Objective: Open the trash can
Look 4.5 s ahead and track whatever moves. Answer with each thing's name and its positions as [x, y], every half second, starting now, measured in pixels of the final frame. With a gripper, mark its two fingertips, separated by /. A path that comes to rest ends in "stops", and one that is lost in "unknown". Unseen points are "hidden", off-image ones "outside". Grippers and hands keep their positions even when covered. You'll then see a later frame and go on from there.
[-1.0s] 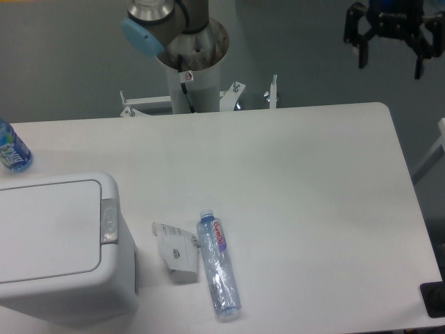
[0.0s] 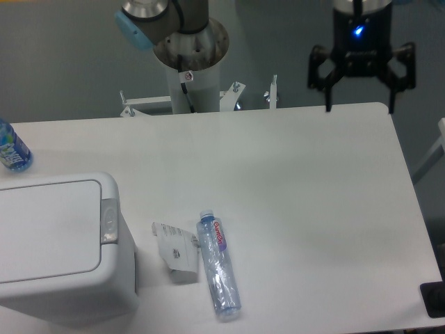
gripper: [394, 108]/[336, 107] [321, 161]/[264, 164] [233, 208]/[175, 211] [186, 232]/[128, 233] [167, 232]/[109, 231] [167, 232]/[110, 232] [167, 233]/[111, 232] [166, 233]/[110, 233] stops

